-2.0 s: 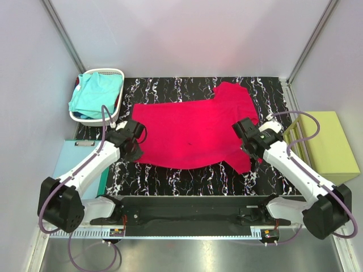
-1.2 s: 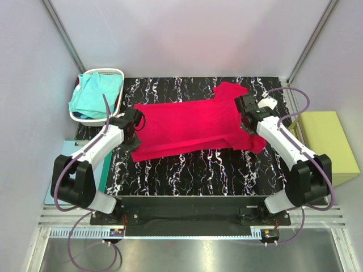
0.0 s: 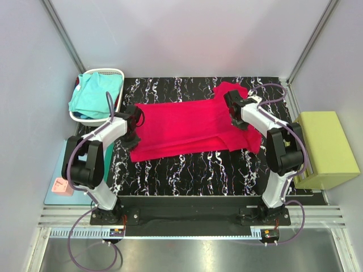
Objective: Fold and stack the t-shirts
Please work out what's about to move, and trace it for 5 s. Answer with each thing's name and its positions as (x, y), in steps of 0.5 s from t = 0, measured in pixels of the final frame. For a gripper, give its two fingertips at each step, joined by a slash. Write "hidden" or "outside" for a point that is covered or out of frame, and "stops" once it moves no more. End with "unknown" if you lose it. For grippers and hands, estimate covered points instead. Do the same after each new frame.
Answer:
robot's left gripper: (132, 150)/(132, 150) (131, 148)/(134, 147) (128, 144)/(135, 140) (143, 155)/(150, 153) (143, 159)/(150, 157) (137, 155)/(144, 152) (139, 152)/(145, 150) (139, 147)/(146, 145) (136, 138)/(142, 135) (138, 150)/(144, 147) (139, 155)/(146, 152)
robot's right gripper: (244, 129)/(244, 129) (243, 129)/(243, 129) (234, 119)/(246, 125) (225, 140)/(236, 143) (229, 147)/(241, 151) (230, 149)/(241, 153) (230, 149)/(241, 153) (230, 149)/(241, 153) (230, 149)/(241, 153) (230, 148)/(241, 151) (233, 149)/(244, 152)

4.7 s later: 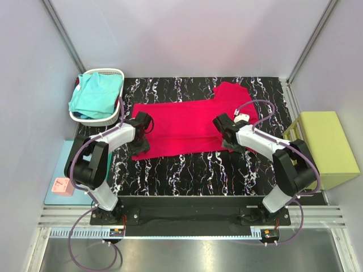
robot's right gripper: (231, 147)/(242, 151) (236, 149)/(245, 152) (239, 151)/(242, 152) (234, 148)/(243, 152) (229, 147)/(235, 153) (233, 143)/(240, 149) (240, 144)/(246, 151) (242, 148)/(244, 149) (240, 146)/(246, 152) stops

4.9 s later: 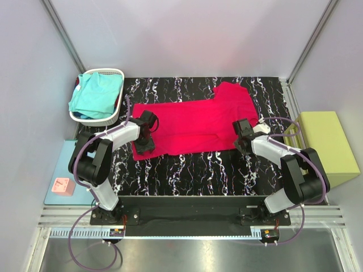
robot's right gripper: (239, 145)/(244, 150) (240, 148)/(242, 150) (239, 144)/(246, 151) (242, 144)/(250, 152) (242, 143)/(249, 151) (241, 138)/(247, 144) (244, 141)/(244, 141) (245, 127)/(245, 127) (242, 116)/(242, 116) (239, 112)/(239, 112) (239, 104)/(247, 110)

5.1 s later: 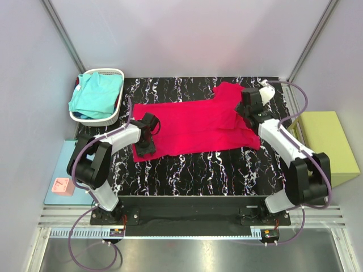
red t-shirt: (200, 124) (200, 124) (200, 124) (199, 124) (199, 125) (199, 125) (199, 126) (199, 126) (199, 131) (199, 133) (199, 134)
robot's left gripper: (145, 157)/(151, 155) (146, 154)/(152, 153) (140, 152)/(146, 150) (139, 153)/(145, 151) (138, 153)/(144, 151) (138, 153)/(144, 151) (138, 153)/(144, 151) (138, 154)/(144, 151) (137, 155)/(143, 152) (133, 159)/(139, 157) (136, 148)/(143, 145)
robot's right gripper: (240, 107)/(247, 112) (239, 143)/(245, 147) (237, 134)/(243, 138) (237, 142)/(243, 145) (237, 142)/(247, 149) (241, 124)/(250, 131) (242, 137)/(249, 141) (242, 144)/(248, 148) (239, 156)/(244, 160) (241, 162)/(249, 168) (237, 136)/(243, 140)

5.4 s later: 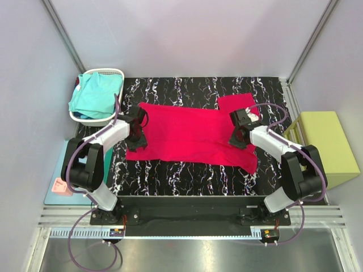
robot's left gripper: (137, 151)/(143, 149) (138, 154)/(144, 151) (137, 159)/(144, 156) (139, 158)/(145, 156) (142, 156)/(147, 154) (142, 158)/(147, 156) stops
robot's right gripper: (232, 145)/(236, 147) (229, 150)/(232, 152) (228, 144)/(230, 145) (229, 143)/(231, 144) (228, 141)/(231, 142) (227, 136)/(231, 138) (225, 120)/(228, 122) (225, 133)/(230, 134) (224, 143)/(227, 144) (218, 128)/(222, 130) (224, 131)/(228, 132)

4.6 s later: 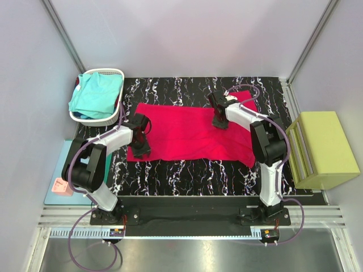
robot's right gripper: (218, 127)/(222, 129) (225, 132)/(229, 133) (227, 137)/(232, 139) (230, 137)/(235, 139) (227, 134)/(233, 136) (225, 132)/(231, 135) (226, 135)/(230, 137) (231, 136)/(231, 137) (239, 133)/(240, 133) (251, 131)/(251, 131) (248, 123)/(256, 127)

